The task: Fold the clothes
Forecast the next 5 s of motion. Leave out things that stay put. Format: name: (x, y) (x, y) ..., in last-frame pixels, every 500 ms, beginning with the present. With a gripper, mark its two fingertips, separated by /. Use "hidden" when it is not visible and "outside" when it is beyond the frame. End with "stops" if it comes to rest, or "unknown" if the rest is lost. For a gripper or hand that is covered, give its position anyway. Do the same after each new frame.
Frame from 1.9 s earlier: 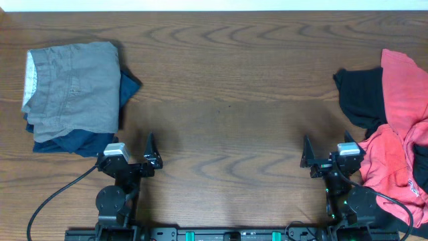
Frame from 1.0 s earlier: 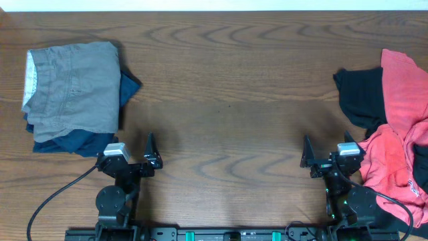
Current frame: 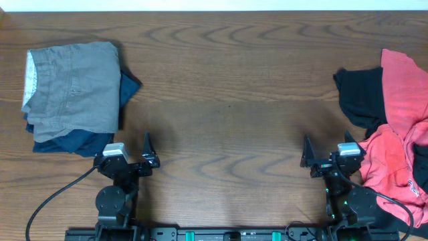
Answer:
red printed T-shirt: (403, 137) (403, 137) (403, 137) (403, 137) (403, 137) (402, 131) (386, 121) (331, 109) (303, 111) (296, 114) (294, 115)
black garment: (388, 144) (388, 144) (388, 144) (388, 144) (388, 144) (383, 146) (365, 144) (323, 130) (298, 126) stops
robot's left gripper: (114, 138)/(148, 133) (119, 137)/(152, 134) (130, 135)/(162, 131) (138, 143)/(169, 139) (138, 143)/(169, 139) (138, 144)/(169, 139) (138, 143)/(169, 139) (138, 143)/(169, 139) (138, 141)/(169, 137) (147, 127)/(176, 122) (185, 126)/(209, 119)
robot's right gripper: (306, 136)/(343, 132) (303, 138)/(338, 136) (311, 138)/(346, 140) (323, 147)/(357, 155) (350, 158)/(372, 167) (363, 162)/(363, 162) (347, 97)/(347, 97) (260, 93)/(260, 93) (216, 92)/(218, 89) (221, 97)/(245, 87) (287, 110)/(320, 115)

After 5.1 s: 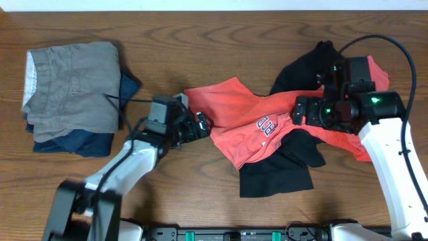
red printed T-shirt: (294, 115) (294, 115) (297, 114) (279, 116) (257, 122) (253, 128) (253, 128) (252, 127) (213, 119) (197, 114) (195, 113)
black garment: (298, 126) (298, 126) (298, 126) (304, 133) (348, 155) (354, 159) (353, 157) (353, 156) (346, 150) stops
robot's left gripper: (191, 131)/(215, 123) (221, 121)/(226, 120) (217, 112)/(217, 112) (163, 109)/(163, 109) (137, 117)/(137, 116) (138, 125)/(138, 125) (138, 127)/(139, 126) (139, 128)/(139, 128) (139, 130)/(140, 130) stops
robot's right gripper: (293, 114)/(326, 121) (297, 134)/(328, 143) (286, 146)/(301, 149) (342, 163)/(342, 163) outside (380, 124)/(392, 135) (318, 114)/(339, 120) (311, 115)/(326, 121) (251, 66)/(252, 65) (255, 92)/(278, 92) (263, 113)/(291, 107)

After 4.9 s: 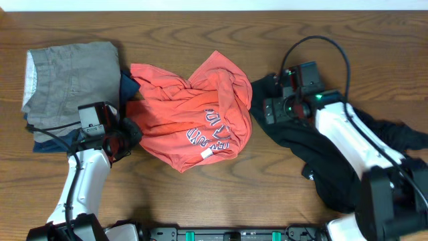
red printed T-shirt: (195, 113) (195, 113) (195, 113) (195, 113) (195, 113) (195, 113) (199, 111) (205, 107) (210, 104) stops
black garment: (343, 147) (351, 151) (368, 154) (377, 153) stops
robot's left gripper: (140, 132)/(140, 132) (140, 134)/(141, 134) (140, 133)/(140, 133) (140, 133)/(140, 133) (140, 134)/(141, 134) (140, 135)/(141, 134) (140, 134)/(141, 133) (142, 97)/(142, 96) (117, 55)/(131, 48) (159, 133)/(182, 116) (209, 148)/(235, 137)
robot's right gripper: (264, 110)/(292, 105) (277, 112)/(287, 110) (377, 127)/(386, 132) (392, 97)/(406, 109) (269, 91)/(286, 88) (212, 109)/(232, 100) (244, 104)/(245, 104) (313, 130)/(314, 130) (289, 145)/(291, 145) (270, 129)/(287, 130) (296, 122)/(312, 127)

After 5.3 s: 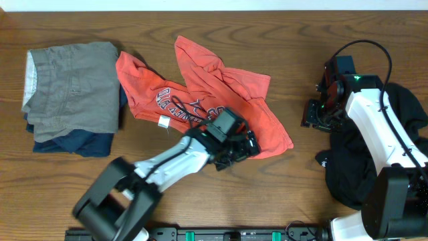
red printed T-shirt: (207, 104) (205, 106) (202, 108) (197, 112) (190, 122) (189, 123) (200, 120) (242, 108) (239, 89) (239, 78) (246, 105)
robot's left gripper: (234, 159)/(260, 148) (246, 159)/(266, 146) (242, 151)/(243, 151) (179, 178)/(180, 178) (160, 175)/(160, 175) (159, 175)/(160, 174) (153, 157)/(154, 157) (123, 113)/(124, 113) (111, 80)/(112, 80) outside (153, 111)/(154, 111)
robot's right gripper: (302, 124)/(319, 128) (302, 124)/(319, 128) (302, 126)/(319, 130) (296, 118)/(314, 122) (263, 120)/(279, 122) (256, 114)/(256, 114) (309, 101)/(309, 101) (375, 92)/(375, 92) (374, 84)/(374, 84) (364, 33)/(364, 33) (348, 125)/(355, 128)

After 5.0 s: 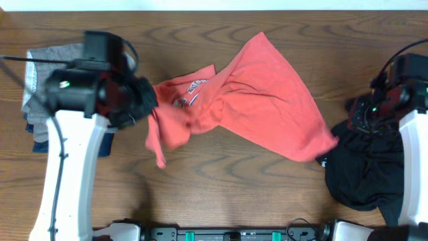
red printed T-shirt: (246, 105) (245, 108) (245, 109) (244, 111) (243, 113) (245, 116) (239, 121) stops
robot's left gripper: (153, 111)/(154, 111) (164, 166)/(165, 166) (169, 156)/(170, 156) (170, 151)/(171, 151) (170, 151)/(171, 151) (171, 146)/(172, 146) stops
robot's right gripper: (348, 125)/(355, 128) (306, 95)/(319, 98) (250, 58)/(265, 60) (237, 45)/(254, 48) (241, 57)/(241, 57) (282, 71)/(282, 71) (299, 119)/(300, 119) (299, 119)/(305, 120) (279, 122)/(294, 126) (282, 125)/(285, 125) (296, 128)/(296, 128)

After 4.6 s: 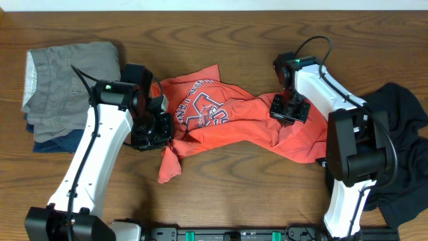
red printed T-shirt: (239, 121) (239, 121) (239, 121) (239, 121) (239, 121) (239, 121) (239, 121) (239, 121) (250, 116) (258, 111) (247, 110)
robot's left gripper: (171, 144)/(172, 144) (171, 144)/(172, 144) (172, 144)/(172, 144) (172, 144)/(172, 143) (172, 144)/(172, 143) (172, 144)/(172, 143) (172, 144)/(172, 143) (172, 144)/(172, 143) (168, 115)/(169, 115) (112, 82)/(113, 82) (93, 57)/(94, 57)
robot's right gripper: (284, 125)/(284, 125) (302, 124)/(302, 124) (316, 139)/(316, 139) (307, 144)/(310, 145) (304, 140)/(310, 142) (305, 138)/(308, 139) (303, 135)/(308, 137) (305, 138)/(305, 138) (351, 103)/(351, 103) (415, 69)/(415, 69) outside

